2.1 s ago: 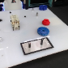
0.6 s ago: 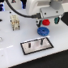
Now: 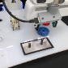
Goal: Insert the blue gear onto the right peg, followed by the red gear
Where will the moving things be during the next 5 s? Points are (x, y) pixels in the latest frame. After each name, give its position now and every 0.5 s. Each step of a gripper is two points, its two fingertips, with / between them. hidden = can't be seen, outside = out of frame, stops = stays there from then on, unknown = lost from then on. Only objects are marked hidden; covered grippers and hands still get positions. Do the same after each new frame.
blue gear: (43, 31) (43, 31) (43, 31) (43, 31) (43, 32) (45, 31) (48, 28) (51, 28) (48, 32) (45, 36) (43, 38)
gripper: (33, 31)/(51, 29) (31, 32)/(49, 30) (31, 34)/(48, 32) (29, 35)/(47, 33) (32, 36)/(45, 34) (34, 34)/(46, 33) (38, 30)/(51, 29) (41, 30)/(55, 29) (37, 35)/(53, 34) (32, 41)/(47, 39) (30, 42)/(46, 41)

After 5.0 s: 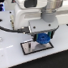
blue gear: (43, 38) (43, 38) (43, 37) (43, 37) (44, 36) (43, 37) (43, 39) (43, 40) (42, 42) (42, 43) (42, 43)
gripper: (30, 42)/(46, 41) (30, 42)/(45, 40) (30, 41)/(45, 39) (30, 42)/(45, 40) (30, 41)/(46, 39) (30, 41)/(46, 39) (29, 43)/(45, 42) (29, 44)/(45, 42) (29, 48)/(44, 46) (29, 49)/(44, 47) (28, 46)/(49, 43)

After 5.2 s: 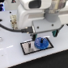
red gear: hidden (46, 22) (46, 22) (46, 22) (46, 22) (46, 22) (46, 22) (46, 22) (49, 20) (52, 17) (53, 16)
gripper: (29, 43)/(51, 40) (32, 30)/(53, 28) (37, 24)/(55, 22) (40, 21)/(56, 19) (39, 22)/(54, 21) (38, 26)/(52, 25) (37, 27)/(51, 25) (38, 27)/(50, 26) (42, 25)/(49, 24) (46, 19)/(54, 18) (47, 17)/(55, 16)

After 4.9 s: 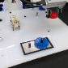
red gear: (54, 15) (52, 19) (50, 24) (48, 32) (46, 37) (45, 39) (44, 38) (44, 38) (43, 39) (43, 39) (43, 41)
gripper: (47, 17)/(55, 17) (45, 19)/(54, 18) (42, 25)/(53, 24) (39, 35)/(50, 34) (35, 43)/(46, 41) (34, 44)/(45, 42) (34, 42)/(45, 41) (33, 43)/(45, 41) (33, 42)/(45, 41) (33, 43)/(44, 41) (32, 47)/(43, 46)

